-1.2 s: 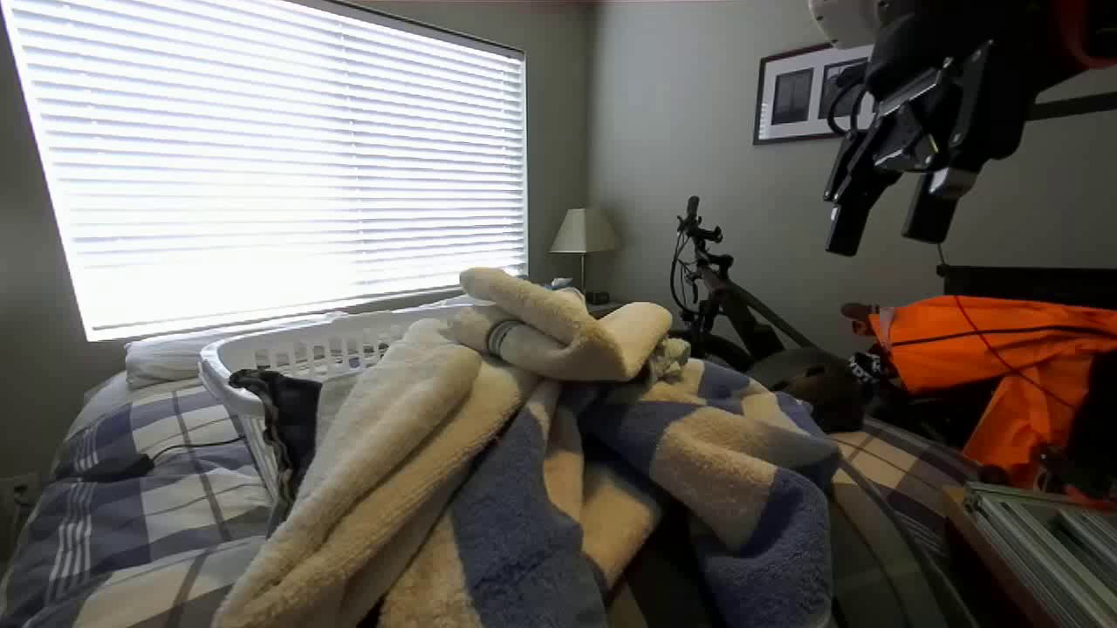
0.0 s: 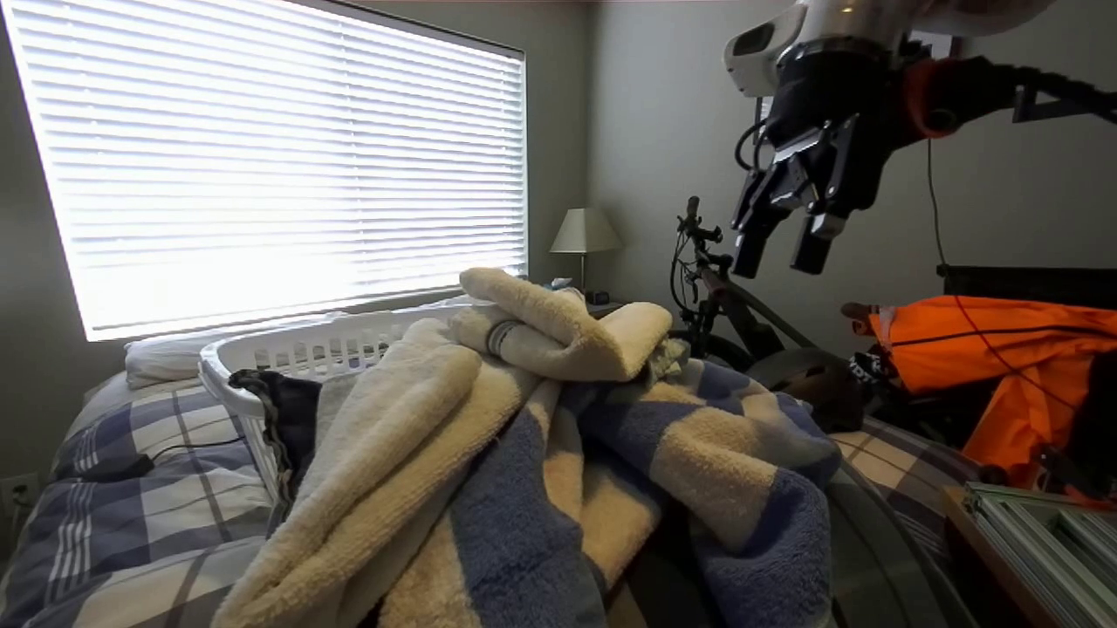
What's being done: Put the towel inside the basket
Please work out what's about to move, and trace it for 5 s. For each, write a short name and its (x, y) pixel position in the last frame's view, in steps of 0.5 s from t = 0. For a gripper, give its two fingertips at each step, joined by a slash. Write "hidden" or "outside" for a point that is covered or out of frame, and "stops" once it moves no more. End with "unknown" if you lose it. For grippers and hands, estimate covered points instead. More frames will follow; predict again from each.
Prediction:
white towel with gray stripes: (562, 330) (562, 330) (562, 331) (557, 331) (545, 320) (527, 297) (509, 273) (485, 263) (456, 260) (475, 278) (498, 311)
gripper: (744, 277)/(801, 274) (632, 274)/(680, 280) (561, 297)/(613, 307) (543, 314)/(569, 319) (541, 300)/(544, 300) (494, 205)/(495, 206) (490, 176)/(490, 177) (479, 172)/(478, 174) (463, 172)/(461, 174) (480, 196)/(478, 198) (518, 248)/(516, 250)

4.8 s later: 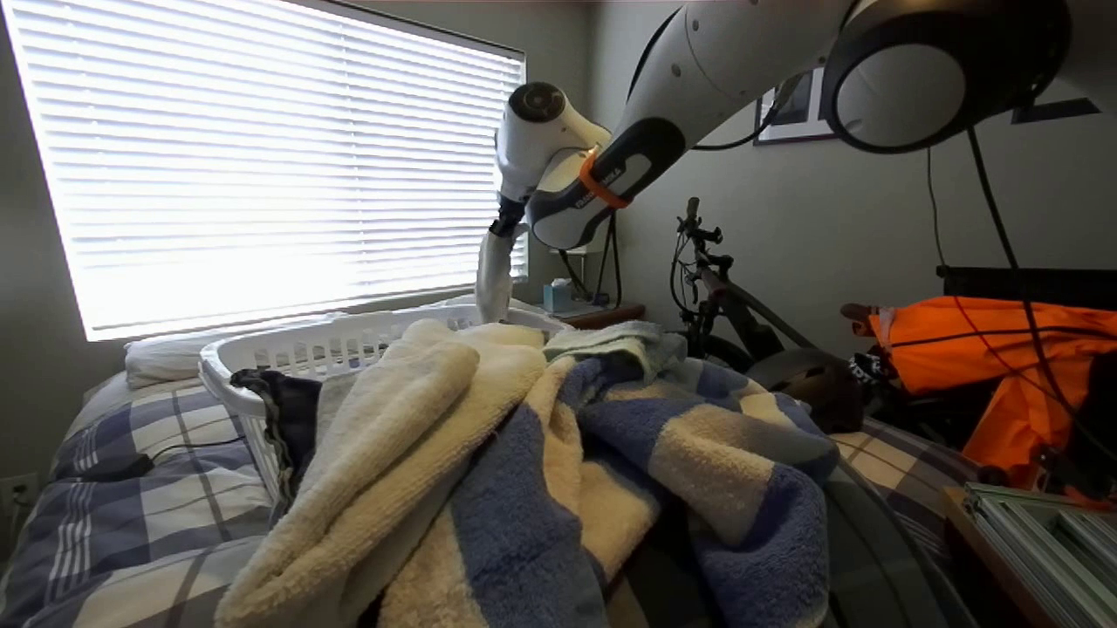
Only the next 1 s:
white towel with gray stripes: (494, 300) (504, 326) hidden
gripper: (508, 227)/(506, 229) (519, 268)/(514, 276) (517, 249)/(503, 274)

